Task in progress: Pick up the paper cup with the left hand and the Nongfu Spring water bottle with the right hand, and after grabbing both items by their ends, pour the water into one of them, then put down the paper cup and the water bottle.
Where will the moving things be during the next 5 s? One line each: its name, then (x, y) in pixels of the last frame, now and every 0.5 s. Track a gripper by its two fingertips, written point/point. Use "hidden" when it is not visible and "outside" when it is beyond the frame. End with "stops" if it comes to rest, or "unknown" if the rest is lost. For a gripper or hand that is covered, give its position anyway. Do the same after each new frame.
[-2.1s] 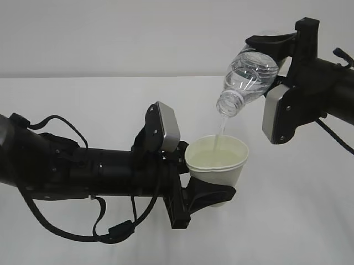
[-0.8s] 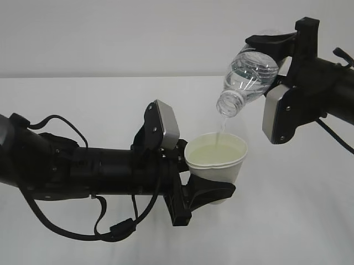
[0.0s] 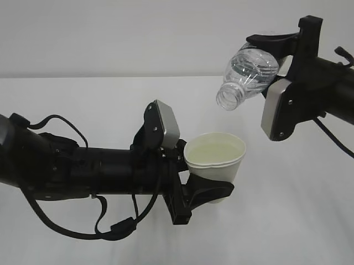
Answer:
white paper cup: (215, 165) (215, 165) (213, 159) (211, 154) (208, 148) (197, 137) (181, 123) (166, 110) (145, 101) (128, 97) (114, 96)
clear water bottle with green label: (253, 70) (247, 62) (263, 42) (280, 28) (291, 24) (295, 28) (300, 34) (305, 39) (310, 48) (308, 62) (303, 78)
robot's left gripper: (218, 165)/(229, 187) (218, 165)/(229, 186) (216, 159)/(228, 179) (214, 153)/(226, 171) (212, 150)/(225, 167) (204, 138)/(220, 151) (195, 127)/(211, 139) (169, 112)/(185, 121) (148, 104)/(163, 111) (134, 106)/(150, 112) (117, 101)/(133, 106)
robot's right gripper: (248, 68)/(252, 42) (241, 61)/(249, 34) (250, 48)/(266, 19) (264, 38)/(285, 13) (269, 37)/(294, 16) (271, 39)/(296, 22) (274, 51)/(298, 36) (283, 53)/(307, 41) (289, 68)/(314, 59) (287, 87)/(311, 79) (282, 99)/(305, 92)

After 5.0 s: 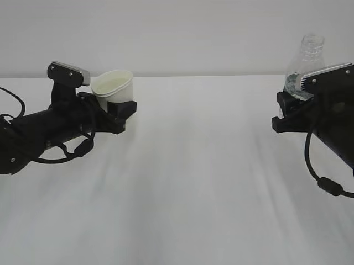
white paper cup: (114, 96) (96, 91) (87, 99) (76, 106) (69, 113) (69, 119) stops
clear water bottle with green label: (303, 78) (302, 80) (302, 80) (302, 80) (302, 80) (302, 80) (300, 80) (299, 81) (299, 81) (303, 79) (311, 76)
robot's left gripper: (117, 101)/(133, 106) (98, 95)/(114, 100) (87, 102)/(104, 105) (76, 112)/(93, 114) (67, 115)/(84, 117) (69, 124)/(86, 125) (69, 124)/(89, 126) (65, 122)/(90, 124) (53, 133)/(79, 135) (40, 128)/(67, 131) (36, 114)/(64, 117)
robot's right gripper: (282, 99)/(305, 92) (281, 99)/(304, 93) (281, 99)/(304, 93) (281, 98)/(304, 92) (281, 98)/(304, 92) (281, 98)/(304, 92) (280, 99)/(303, 92) (279, 99)/(302, 92) (279, 99)/(302, 92) (279, 98)/(302, 93) (289, 97)/(313, 94)

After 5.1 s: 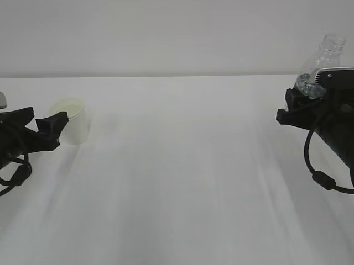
clear water bottle with green label: (314, 76) (311, 78) (298, 88) (285, 95) (277, 101) (275, 101) (275, 102) stops
robot's left gripper: (36, 112)/(64, 116) (37, 113)/(65, 116) (38, 112)/(65, 116) (38, 112)/(65, 116) (38, 112)/(65, 116) (38, 112)/(65, 116) (39, 112)/(66, 116) (40, 112)/(66, 116) (36, 112)/(62, 117) (0, 94)/(32, 98) outside/(13, 74)
robot's right gripper: (290, 96)/(314, 94) (288, 98)/(311, 96) (277, 104)/(299, 102) (267, 110)/(288, 108) (261, 113)/(280, 111) (260, 112)/(279, 110) (259, 113)/(285, 110) (265, 108)/(293, 104) (274, 109)/(304, 106) (278, 104)/(310, 99) (289, 97)/(323, 92)

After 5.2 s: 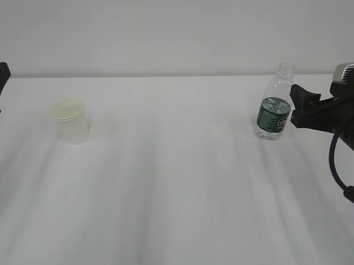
robot's left gripper: outside/(3, 66) outside outside outside stops
robot's right gripper: (295, 92)/(330, 87) (311, 73)/(348, 69) (337, 55)/outside outside outside outside outside stops

